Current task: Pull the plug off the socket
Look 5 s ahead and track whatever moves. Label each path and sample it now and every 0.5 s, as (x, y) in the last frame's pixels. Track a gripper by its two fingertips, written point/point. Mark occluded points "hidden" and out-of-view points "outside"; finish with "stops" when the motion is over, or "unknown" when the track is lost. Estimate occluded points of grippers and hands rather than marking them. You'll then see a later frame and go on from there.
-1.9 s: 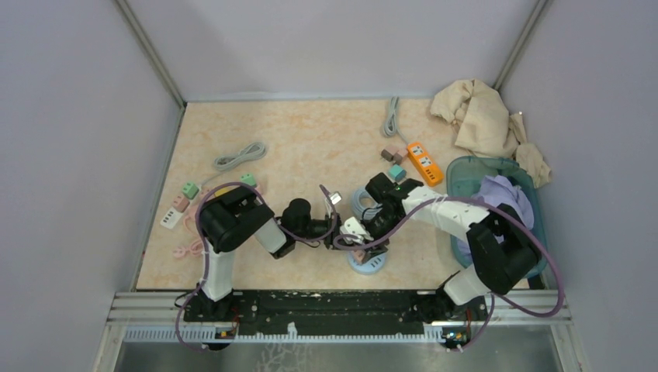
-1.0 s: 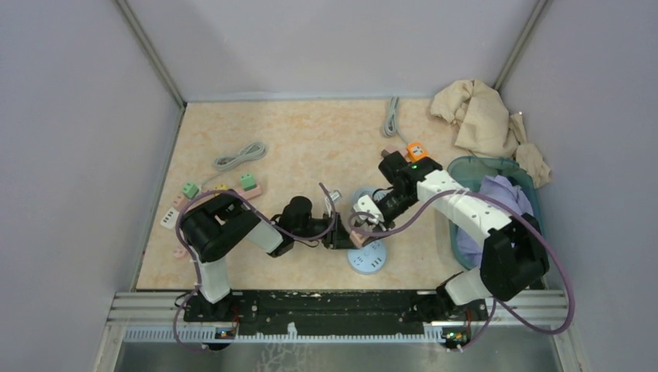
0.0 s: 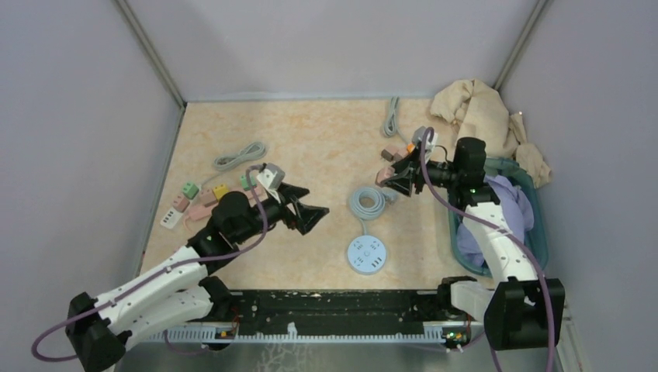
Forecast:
pink plug: (386, 176) (392, 158) (403, 152) (407, 158) (408, 162) (407, 163) (406, 164) hidden hidden hidden hidden
robot's left gripper: (309, 191)/(328, 208) (286, 172)/(312, 193) (277, 183)/(301, 204) stops
robot's right gripper: (382, 179)/(387, 169) (392, 154)/(400, 148) (401, 152)/(412, 149) (405, 157)/(415, 156) (406, 160)/(416, 161) (404, 161)/(417, 162) (403, 161)/(417, 162) (401, 161)/(414, 162) (394, 163)/(406, 163) (388, 167)/(399, 164) (384, 171)/(394, 168)

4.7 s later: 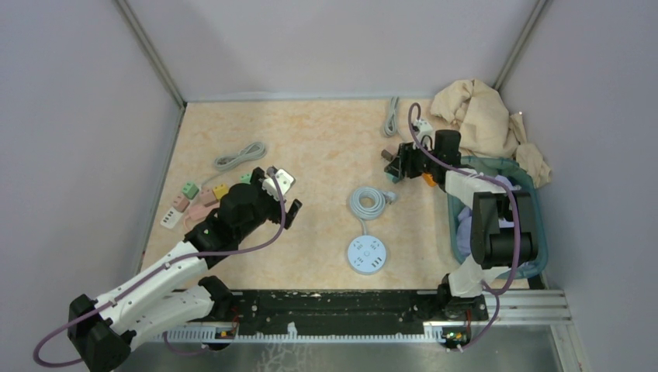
round blue socket with cord: (366, 254) (366, 254) (366, 254) (366, 254) (364, 245) (349, 197) (339, 169) stops
robot's left gripper: (276, 183)/(300, 203) (276, 183)/(300, 203) (276, 183)/(300, 203) (276, 183)/(300, 203) (276, 183)/(300, 203) (275, 183)/(299, 203) (273, 183)/(297, 203) (271, 183)/(296, 203) (272, 185)/(295, 205) (257, 169)/(282, 182) (235, 163)/(258, 166)
robot's right gripper: (386, 169)/(396, 166) (381, 175)/(390, 171) (370, 184)/(379, 175) (369, 195)/(378, 183) (370, 195)/(373, 190) (355, 146)/(359, 141) (355, 126)/(363, 121) (352, 124)/(370, 112) (352, 159)/(362, 138) (361, 198)/(368, 173) (361, 198)/(368, 173)

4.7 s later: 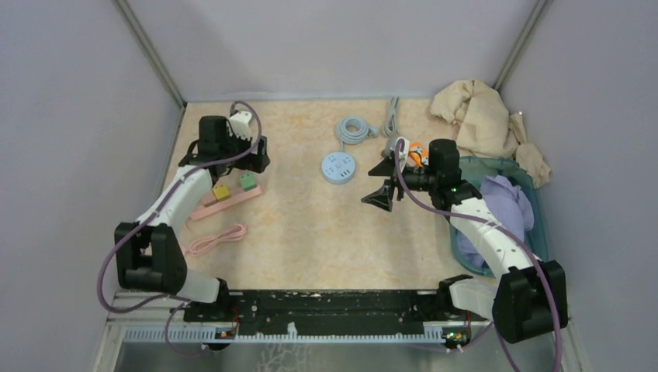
pink power strip: (225, 203) (225, 203) (225, 203) (226, 204) (228, 205) (230, 206) (244, 208) (288, 216) (331, 225) (354, 229) hidden
yellow plug: (221, 192) (221, 192) (221, 192) (222, 193) (224, 194) (227, 195) (234, 197) hidden hidden hidden hidden
robot's left gripper: (243, 154)/(268, 161) (236, 169)/(258, 171) (245, 178)/(263, 180) (246, 183)/(262, 184) (247, 184)/(263, 186) (250, 186)/(264, 189) (269, 194)/(280, 198) (316, 216)/(325, 223) (366, 218)/(378, 224) (382, 212)/(397, 217) (385, 215)/(405, 226)
robot's right gripper: (361, 198)/(368, 173) (361, 198)/(368, 173) (361, 198)/(368, 174) (361, 199)/(367, 174) (361, 199)/(367, 175) (361, 200)/(367, 176) (361, 200)/(367, 176) (364, 196)/(372, 173) (393, 167)/(411, 148) (398, 161)/(418, 143) (397, 163)/(416, 145)

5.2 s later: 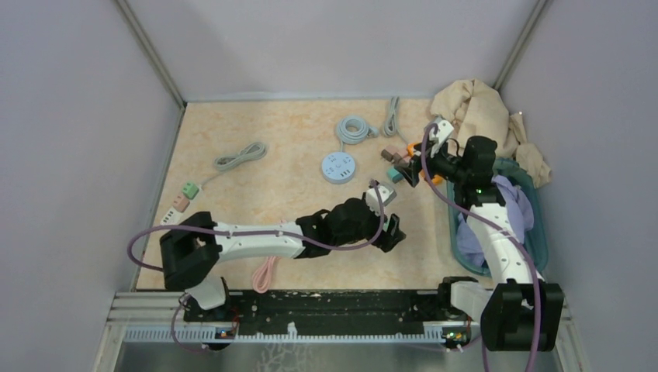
robot's left gripper: (388, 219)/(405, 235) (346, 222)/(363, 248) (326, 212)/(340, 240) (335, 207)/(345, 235) (352, 208)/(358, 232) (359, 217)/(362, 231) (360, 222)/(361, 230) stops
robot's right gripper: (396, 164)/(414, 146) (390, 173)/(406, 151) (386, 207)/(391, 176) (384, 226)/(384, 195) (384, 231)/(382, 201) (385, 233)/(382, 206) (386, 233)/(383, 213) (385, 228)/(383, 220) (382, 226)/(381, 219) stops

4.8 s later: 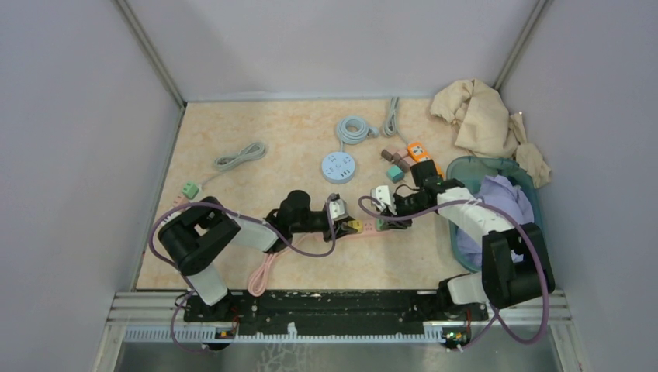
green plug: (381, 222) (382, 225) (382, 225) (384, 225) (385, 224) (386, 225) (384, 223) (384, 215) (390, 205) (399, 190) hidden
robot's left gripper: (356, 223)/(357, 231) (355, 223)/(356, 231) (355, 224)/(357, 232) (355, 223)/(356, 231) (356, 224)/(357, 232) (356, 224)/(357, 231) (356, 224)/(357, 232) (355, 224)/(356, 232) (355, 225)/(357, 232) (352, 221)/(358, 242) (347, 193)/(357, 219)
robot's right gripper: (379, 226)/(378, 219) (382, 228)/(381, 221) (380, 230)/(378, 223) (383, 230)/(381, 223) (382, 230)/(380, 223) (384, 229)/(382, 222) (381, 229)/(379, 221) (381, 222)/(380, 215) (384, 204)/(384, 197) (400, 183)/(404, 178) (414, 178)/(423, 172)

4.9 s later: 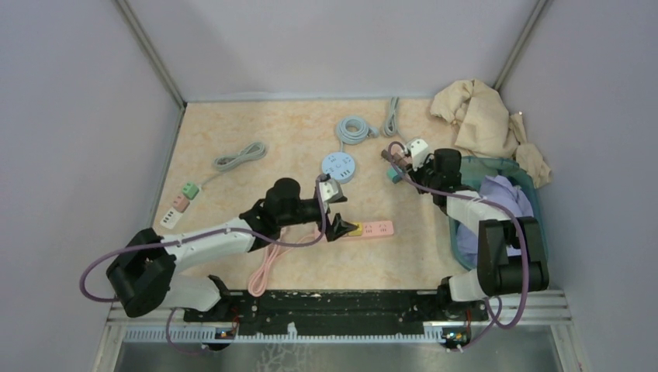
robot's left gripper: (347, 200)/(357, 225) (324, 158)/(339, 185) (298, 176)/(316, 200) (296, 176)/(314, 200) (298, 180)/(315, 204) (299, 184)/(314, 209) (300, 182)/(316, 208) (309, 198)/(319, 226) (329, 214)/(331, 238) (348, 228)/(348, 244) (353, 230)/(354, 238)
robot's right gripper: (414, 178)/(421, 174) (405, 182)/(422, 170) (394, 185)/(406, 167) (392, 197)/(402, 177) (378, 215)/(382, 189) (358, 231)/(354, 199) (353, 240)/(349, 212) (352, 233)/(351, 226) (355, 233)/(354, 225) (358, 233)/(357, 226) (361, 234)/(360, 227)

